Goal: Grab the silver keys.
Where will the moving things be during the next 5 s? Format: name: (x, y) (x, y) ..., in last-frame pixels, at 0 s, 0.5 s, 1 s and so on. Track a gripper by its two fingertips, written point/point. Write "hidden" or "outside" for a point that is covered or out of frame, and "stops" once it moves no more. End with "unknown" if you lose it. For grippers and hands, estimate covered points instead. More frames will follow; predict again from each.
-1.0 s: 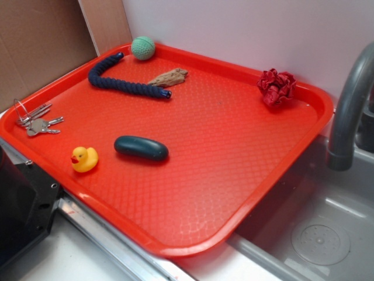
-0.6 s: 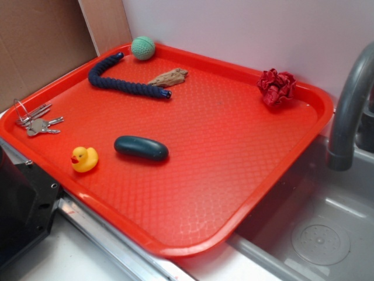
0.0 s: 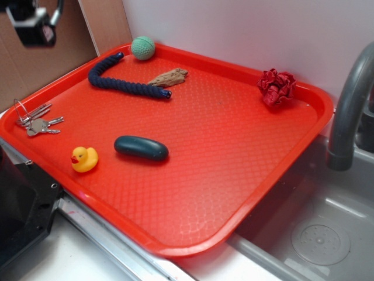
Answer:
robot's right gripper: outside/(40, 42) outside/(42, 87) (7, 113)/(49, 113) (9, 124)/(40, 123) (17, 123)/(32, 123) (19, 124)/(31, 124) (6, 119)/(38, 119) outside/(37, 109) (3, 121)/(44, 121) (16, 122)/(35, 123) (19, 121)/(30, 121)

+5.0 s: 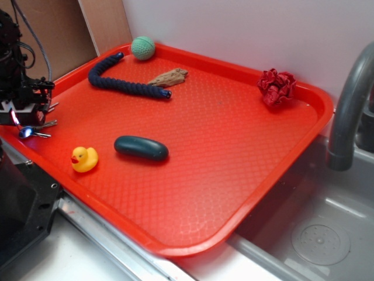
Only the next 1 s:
silver keys on a wire ring: (32, 124) (51, 71) (69, 18)
robot's right gripper: (19, 121)/(30, 121) (31, 84)/(41, 84) outside

